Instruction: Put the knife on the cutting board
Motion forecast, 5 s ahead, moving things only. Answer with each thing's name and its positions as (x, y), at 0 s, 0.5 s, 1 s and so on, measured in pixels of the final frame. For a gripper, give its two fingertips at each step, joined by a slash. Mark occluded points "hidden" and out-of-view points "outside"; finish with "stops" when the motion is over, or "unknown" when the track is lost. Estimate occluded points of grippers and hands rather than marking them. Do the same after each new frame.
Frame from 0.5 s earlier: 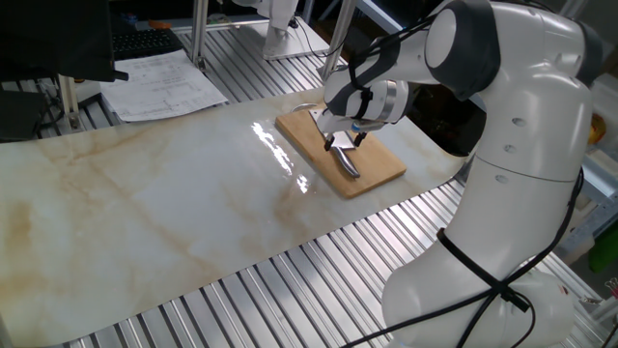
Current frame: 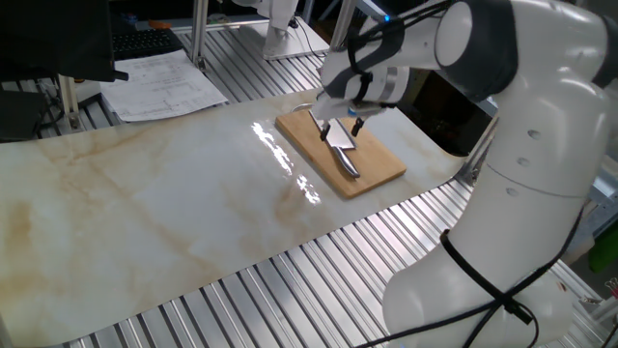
robot gripper: (323, 138)/(353, 133) (317, 137)/(347, 132) (311, 135)/(342, 130) (310, 134)/(336, 129) (317, 132)/(329, 131) (321, 131)/(325, 131) (321, 132)/(325, 131) (314, 139)/(318, 138) (303, 149)/(308, 149) (301, 146)/(306, 145) (300, 139)/(306, 138)

